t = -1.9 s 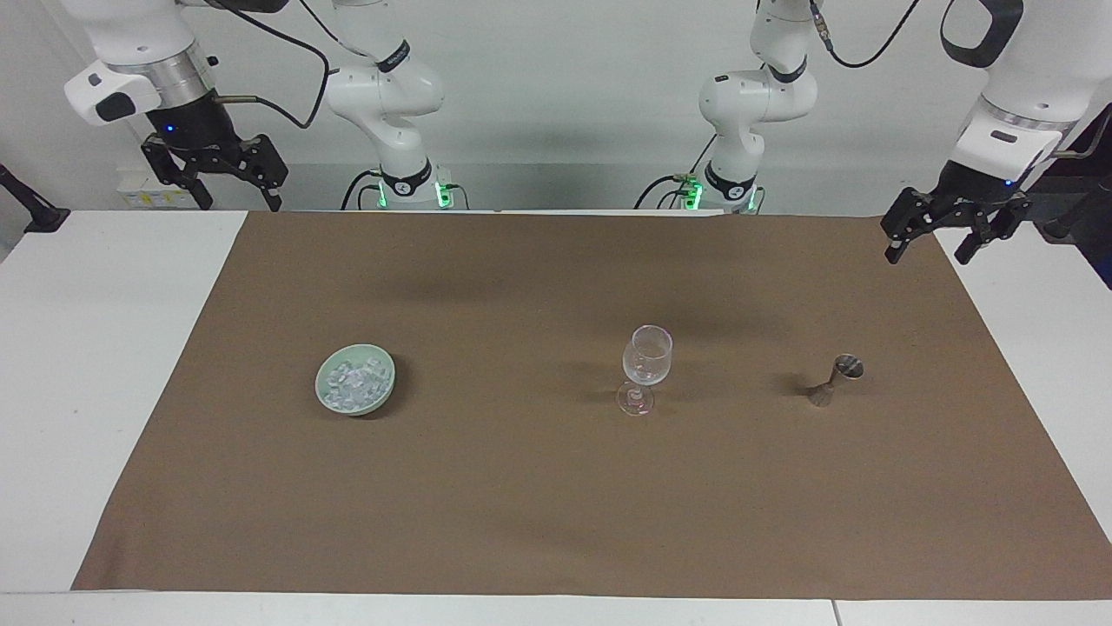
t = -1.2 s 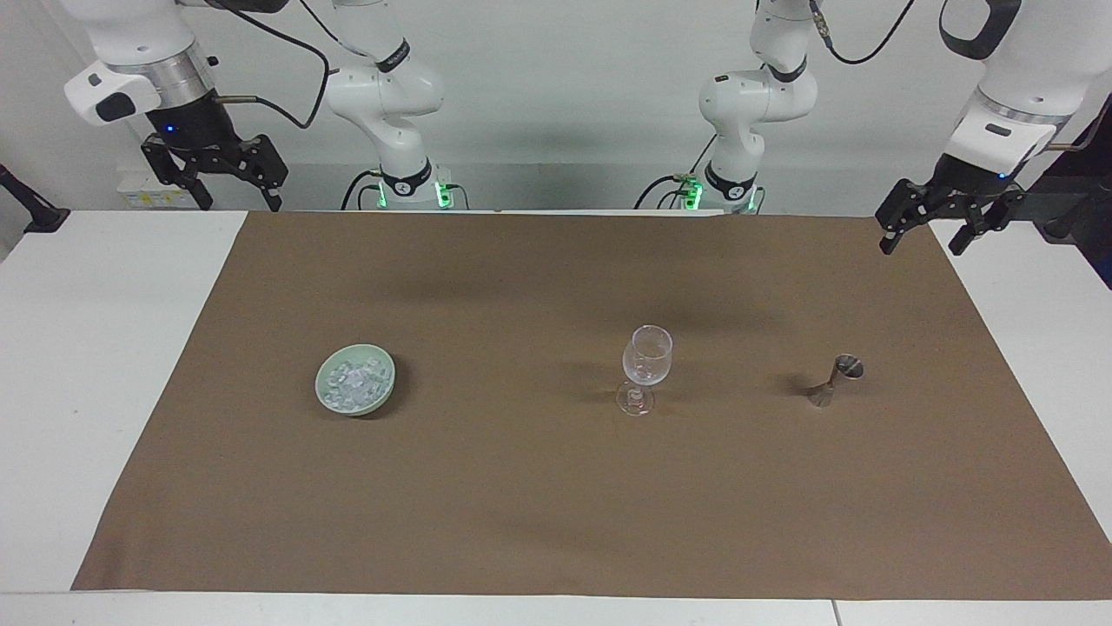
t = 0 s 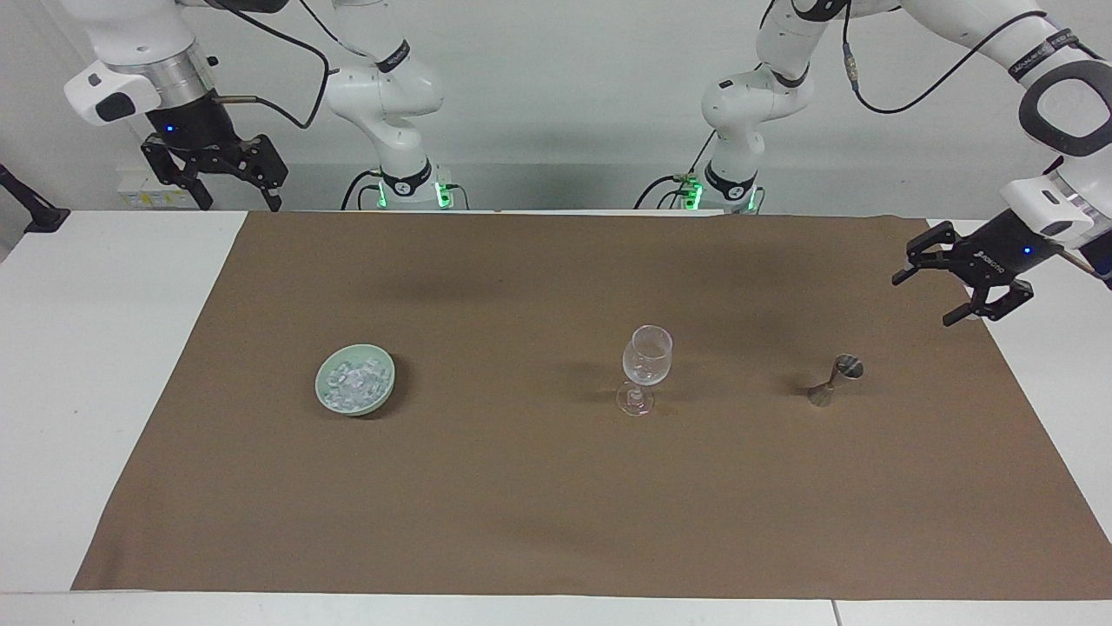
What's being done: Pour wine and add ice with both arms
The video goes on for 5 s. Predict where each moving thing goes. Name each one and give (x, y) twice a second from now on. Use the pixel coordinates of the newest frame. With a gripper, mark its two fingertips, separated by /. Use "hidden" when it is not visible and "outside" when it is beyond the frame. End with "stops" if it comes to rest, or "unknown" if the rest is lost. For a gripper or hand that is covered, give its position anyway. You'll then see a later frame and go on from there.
robot's left gripper: (897, 284)/(944, 321) (896, 307)/(927, 352) (879, 341)/(901, 389) (857, 354)/(877, 401) (842, 356)/(861, 401) (835, 359)/(855, 403) (830, 363)/(846, 401) (827, 366)/(841, 400) (824, 368)/(836, 397) (821, 372)/(829, 391) (822, 376)/(827, 388)

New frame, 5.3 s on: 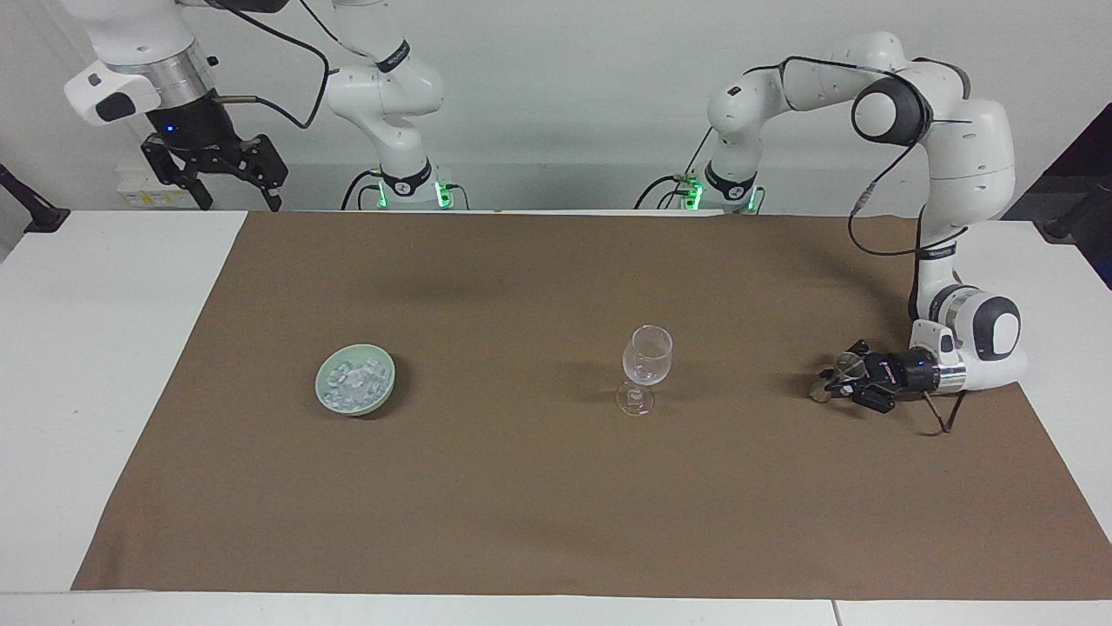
metal jigger: (836, 377) (818, 365) (781, 347) (736, 338) (727, 336) (732, 327) (719, 330) (709, 329) (698, 329) stops
robot's left gripper: (823, 377)/(827, 387) (809, 368)/(813, 378) (766, 345)/(768, 355) (721, 340)/(721, 350) (712, 338)/(712, 349) (721, 329)/(722, 340) (708, 335)/(710, 347) (699, 332)/(700, 344) (694, 332)/(695, 344) stops

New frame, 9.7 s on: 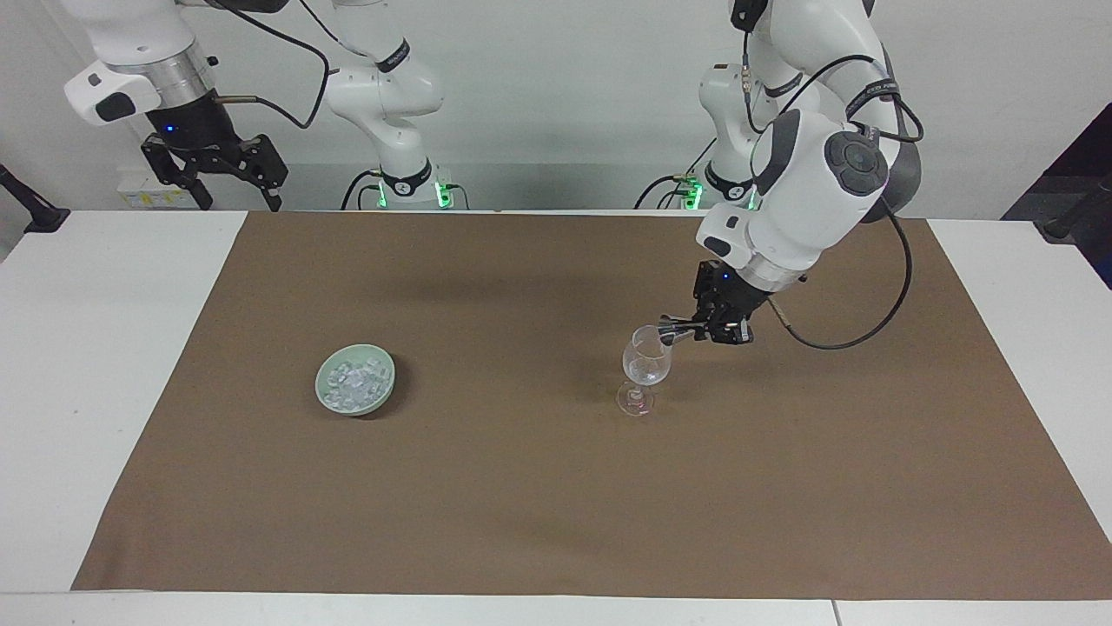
metal jigger: (686, 329) (688, 331) (685, 332) (687, 332) (726, 335) (817, 335) (874, 337) (899, 345) (907, 358) (900, 378) (894, 394)
robot's left gripper: (695, 326)/(700, 338) (694, 326)/(699, 337) (693, 327)/(698, 338) (696, 329)/(701, 340) (724, 332)/(731, 343) (818, 334)/(824, 346) (865, 340)/(869, 351) (890, 346)/(896, 356) (893, 358)/(900, 368) (887, 379)/(894, 389) (879, 400)/(886, 410)
robot's right gripper: (210, 206)/(274, 207) (210, 206)/(274, 207) (210, 206)/(274, 207) (210, 206)/(274, 207) (210, 206)/(274, 207) (203, 204)/(267, 206) (225, 223)/(289, 223) (274, 297)/(333, 292) (304, 347)/(358, 332) (326, 360)/(376, 342) (330, 385)/(377, 367)

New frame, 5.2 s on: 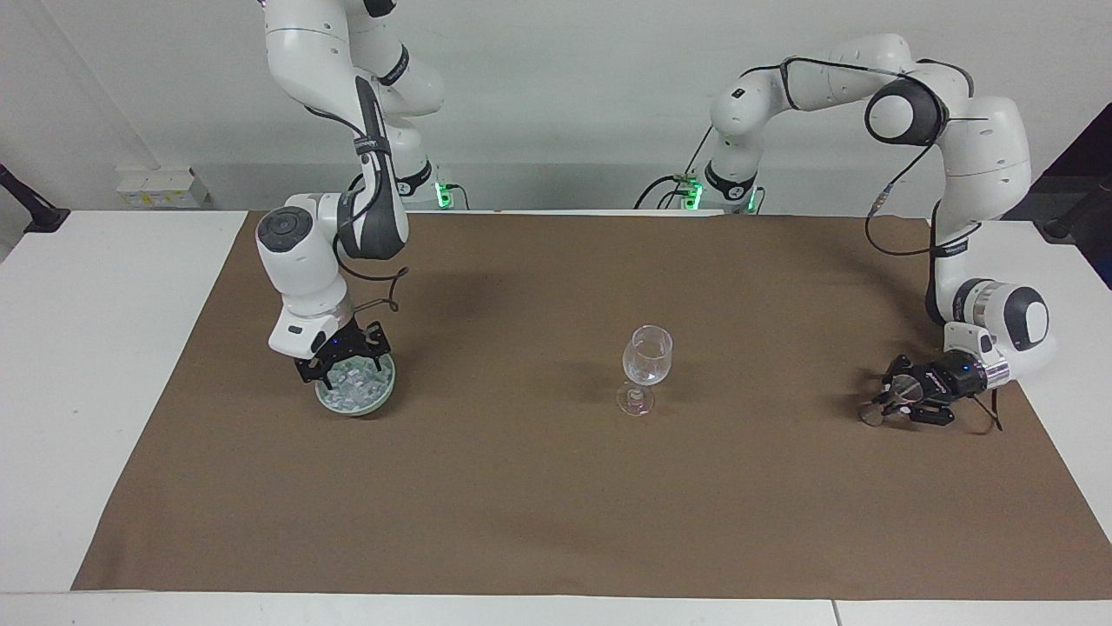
clear ice cube: (356, 381) (356, 381) (356, 381) (356, 381) (356, 381) (356, 380) (349, 375) (351, 345) (380, 307) (442, 295) (507, 297)
robot's left gripper: (877, 402)/(885, 412) (876, 403)/(883, 413) (877, 403)/(886, 414) (878, 401)/(891, 417) (885, 391)/(912, 425) (899, 375)/(930, 415) (939, 336)/(970, 380) (932, 304)/(962, 348) (869, 274)/(914, 303) (851, 259)/(908, 264) (855, 240)/(915, 241)
robot's right gripper: (331, 386)/(376, 369) (331, 385)/(371, 370) (334, 385)/(366, 373) (340, 385)/(369, 375) (347, 384)/(365, 377) (350, 383)/(362, 379) (343, 379)/(356, 375) (346, 348)/(359, 345) (371, 302)/(385, 300) (435, 292)/(449, 291) (497, 303)/(511, 302)

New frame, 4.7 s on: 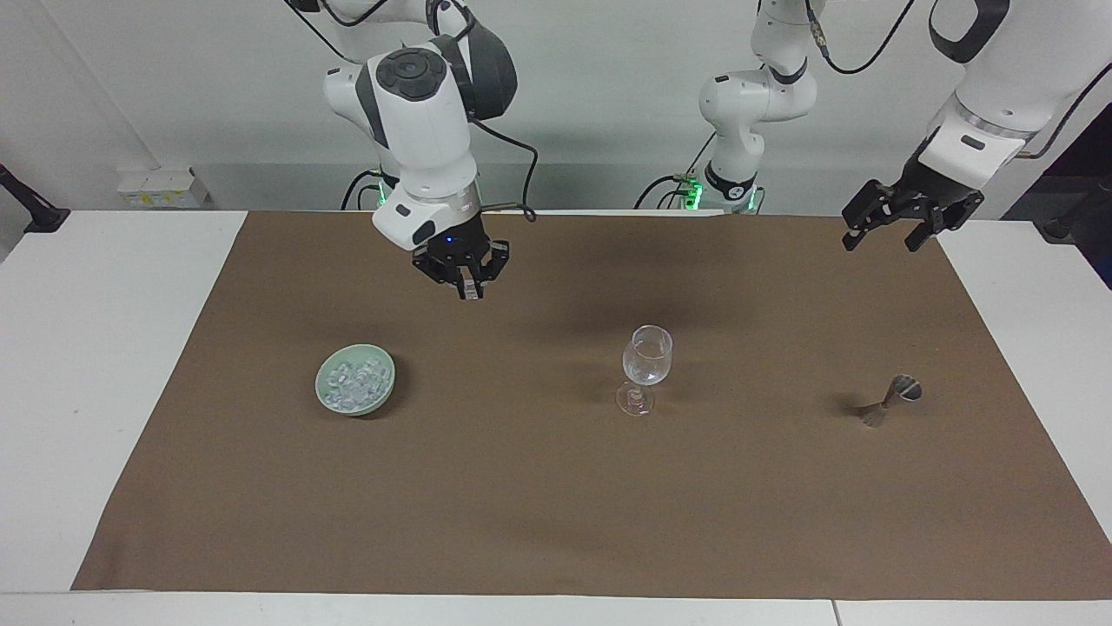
clear ice cube: (471, 294) (536, 299) (585, 301) (615, 314) (645, 326) (653, 335) (654, 338) (654, 341) (649, 359) (646, 370) (646, 370)
robot's left gripper: (850, 245)/(909, 246) (864, 237)/(927, 239) (876, 229)/(941, 231) stops
robot's right gripper: (467, 296)/(481, 295) (528, 300)/(541, 299) (577, 301)/(591, 300) (608, 315)/(622, 314) (638, 330)/(652, 330) (647, 338)/(661, 338) (648, 341)/(662, 341) (647, 342)/(663, 341) (642, 343)/(668, 341) (640, 341)/(677, 339) (616, 331)/(677, 327)

